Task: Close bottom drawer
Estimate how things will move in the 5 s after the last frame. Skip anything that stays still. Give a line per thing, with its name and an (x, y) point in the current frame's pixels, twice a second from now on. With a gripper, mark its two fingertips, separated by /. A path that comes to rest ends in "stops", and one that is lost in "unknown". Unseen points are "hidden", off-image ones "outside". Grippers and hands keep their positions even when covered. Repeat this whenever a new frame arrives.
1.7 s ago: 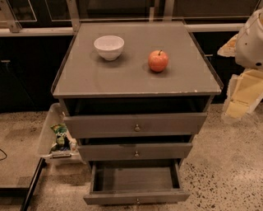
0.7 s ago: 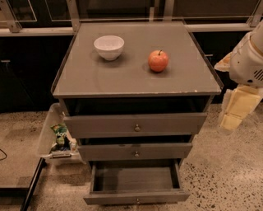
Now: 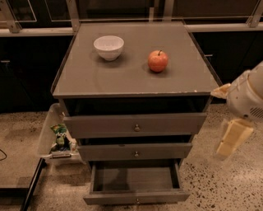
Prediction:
robot gripper with yellow fingers: (211, 94)/(219, 158) (205, 124)/(206, 177) (199, 145)/(199, 178) (194, 161)/(194, 172) (187, 176)/(187, 179) (180, 188)/(180, 191) (176, 195)/(177, 198) (177, 197)/(178, 200) (176, 197)/(177, 200) (173, 197)/(173, 200) (169, 197)/(170, 200)

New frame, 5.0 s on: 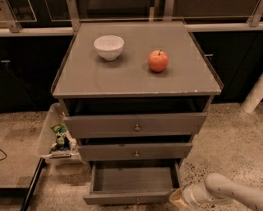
gray wooden drawer: (136, 182) (136, 182) (136, 182) (136, 182) (136, 182) (136, 182) (136, 180) (136, 175) (135, 170) (135, 167) (135, 164)
robot gripper with yellow fingers: (169, 197)/(170, 200) (166, 198)/(167, 201) (163, 198)/(164, 202) (161, 198)/(161, 202) (161, 198)/(161, 202) (161, 198)/(161, 202) (162, 196)/(163, 206) (164, 189)/(164, 209) (163, 185)/(161, 203) (159, 184)/(159, 191) (157, 179)/(158, 182)

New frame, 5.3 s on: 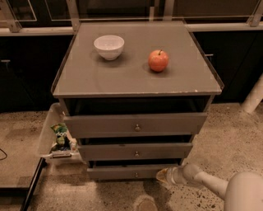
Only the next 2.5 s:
robot gripper with yellow fingers: (157, 175)/(157, 178) (157, 174)/(156, 179) (157, 171)/(155, 183) (160, 170)/(158, 192) (163, 170)/(160, 201) (165, 170)/(162, 207)

